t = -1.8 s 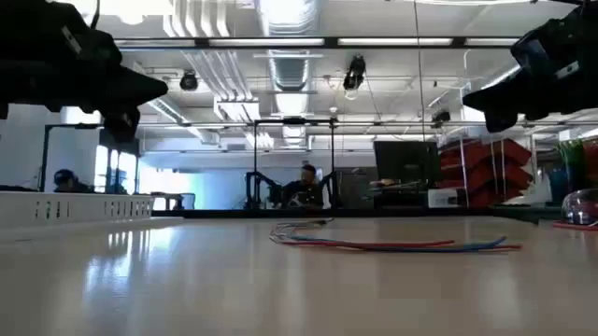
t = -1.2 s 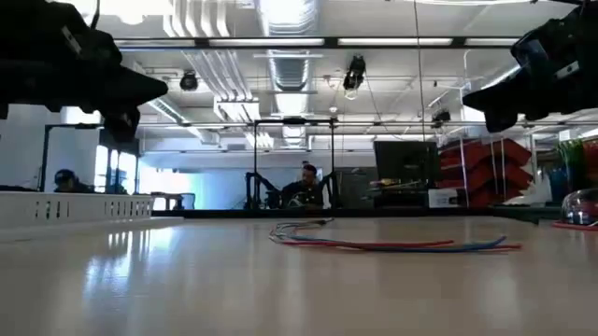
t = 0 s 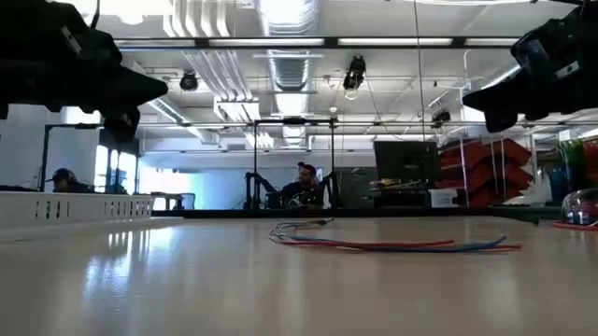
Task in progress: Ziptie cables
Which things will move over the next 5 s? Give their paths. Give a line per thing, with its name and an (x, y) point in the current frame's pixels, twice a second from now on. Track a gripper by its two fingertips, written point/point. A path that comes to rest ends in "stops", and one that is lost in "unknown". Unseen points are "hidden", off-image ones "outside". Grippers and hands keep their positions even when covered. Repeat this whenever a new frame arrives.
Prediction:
left gripper: (166, 90)/(164, 85) (166, 90)/(164, 85) (166, 90)/(164, 85) (166, 90)/(164, 85) (163, 52)/(161, 47) (164, 25)/(161, 20) (189, 45)/(186, 38) (246, 89)/(244, 76) (309, 152)/(315, 140) (320, 187)/(325, 179) (332, 223)/(335, 218)
right gripper: (462, 102)/(464, 97) (462, 102)/(464, 97) (462, 102)/(464, 97) (462, 102)/(464, 97) (462, 102)/(464, 97) (462, 102)/(464, 97) (462, 102)/(464, 97) (462, 102)/(464, 97) (464, 100)/(466, 95) (470, 91)/(472, 86) (476, 82)/(478, 77)

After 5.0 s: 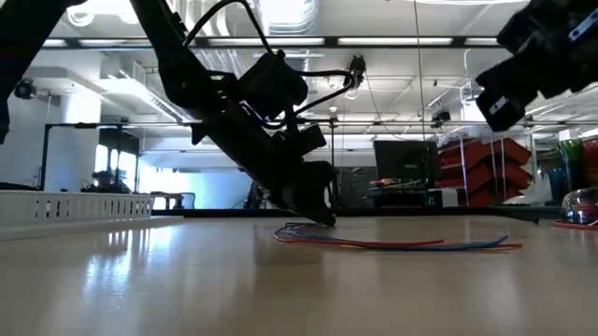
black zip tie: hidden hidden hidden hidden hidden hidden hidden hidden hidden (415, 108) (399, 107)
left gripper: (332, 223)/(335, 218) (331, 223)/(334, 220) (360, 198)/(362, 195) (397, 168)/(397, 163) (435, 137)/(432, 131) (489, 118)/(487, 112) (483, 133)/(480, 127) (389, 127)/(388, 120) (378, 116)/(377, 109) (368, 105)/(367, 98) (381, 72)/(380, 66)
right gripper: (476, 82)/(478, 77) outside outside outside outside outside outside outside outside (412, 14)/(417, 12) (400, 7)/(404, 6)

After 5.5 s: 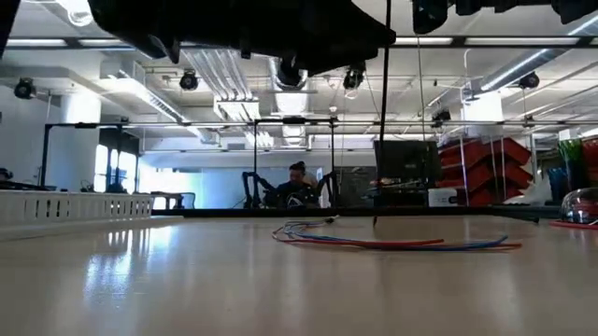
black zip tie: (384, 106) (374, 108) (368, 109) (362, 111) (355, 114) (353, 113) (351, 112) (349, 110) (349, 104) (344, 100) (354, 100)
left gripper: (394, 40)/(393, 35) (387, 67)/(386, 63) (382, 57)/(381, 52) (379, 40)/(376, 35) (377, 27)/(374, 21) (376, 19)/(373, 13) (375, 12)/(372, 6) (363, 13)/(363, 6) (340, 58)/(344, 44) (326, 117)/(335, 98) (326, 164)/(335, 136)
right gripper: (388, 0)/(391, 0) (368, 12)/(371, 9) (365, 14)/(368, 10) (366, 13)/(368, 9) (366, 11)/(369, 7) (367, 7)/(370, 4) (368, 2)/(371, 1) (365, 0)/(368, 0) outside outside outside

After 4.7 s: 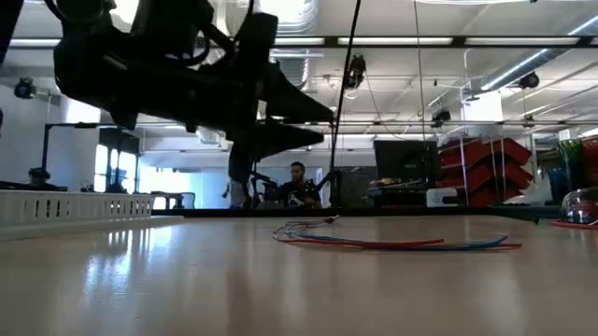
black zip tie: (340, 99) (363, 101) (355, 93) (346, 86) (353, 80) (363, 72) (366, 69) (370, 80) (368, 77) (357, 78) (349, 77)
left gripper: (323, 139)/(335, 117) (327, 180)/(335, 149) (342, 166)/(350, 133) (349, 159)/(356, 129) (345, 155)/(352, 131) (345, 139)/(349, 128) (344, 141)/(347, 132) (341, 147)/(348, 127) (342, 145)/(346, 131) (342, 147)/(348, 127) (343, 148)/(349, 125)
right gripper: outside outside outside outside (370, 0)/(373, 0) (364, 3)/(367, 0) (363, 5)/(366, 0) (370, 12)/(372, 7) (369, 7)/(371, 2) outside outside

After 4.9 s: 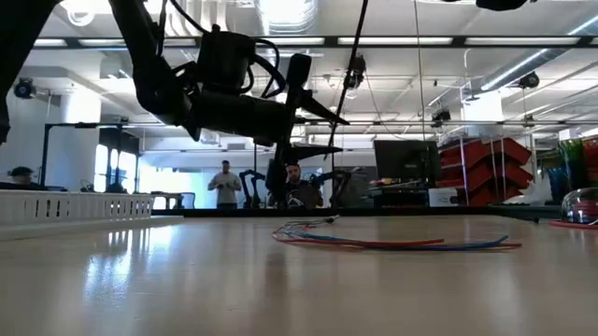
black zip tie: (348, 78) (355, 71) (362, 71) (358, 92) (354, 102) (351, 96) (348, 90) (347, 85) (348, 83) stops
left gripper: (343, 149)/(349, 124) (344, 144)/(349, 130) (345, 138)/(345, 134) (352, 110)/(352, 105) (356, 87)/(355, 82) (354, 74)/(353, 69) (352, 60)/(351, 56) (351, 50)/(350, 46) (354, 46)/(353, 41) (356, 41)/(355, 36) (356, 41)/(355, 36)
right gripper: outside (369, 0)/(372, 0) (369, 4)/(372, 0) (352, 11)/(355, 6) (342, 14)/(345, 9) (342, 10)/(345, 5) (342, 6)/(345, 2) stops

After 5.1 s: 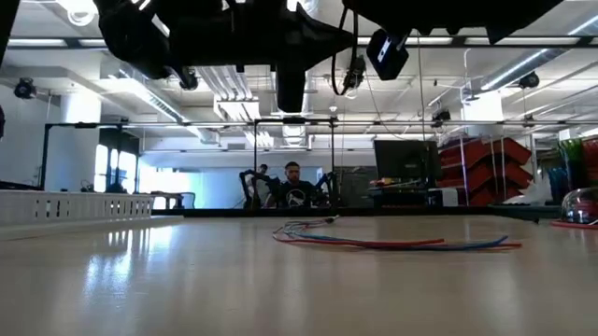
black zip tie: (349, 80) (349, 80) (347, 84) (347, 95) (346, 100) (343, 104) (351, 108) (365, 120) (363, 117) (359, 114) (352, 110)
left gripper: (356, 41)/(355, 36) (356, 41)/(355, 36) (355, 37)/(353, 32) (357, 22)/(355, 17) (357, 27)/(355, 20) (355, 38)/(353, 26) (353, 55)/(350, 37) (325, 77)/(323, 66) (321, 136)/(325, 123) (328, 179)/(337, 161) (336, 200)/(349, 173)
right gripper: (343, 3)/(346, 0) (342, 3)/(345, 0) (340, 7)/(343, 2) (338, 21)/(341, 15) (337, 25)/(340, 20) (336, 29)/(339, 23) (336, 30)/(339, 24) (346, 37)/(349, 31) (347, 29)/(350, 23) (346, 24)/(349, 18) (343, 12)/(346, 7)

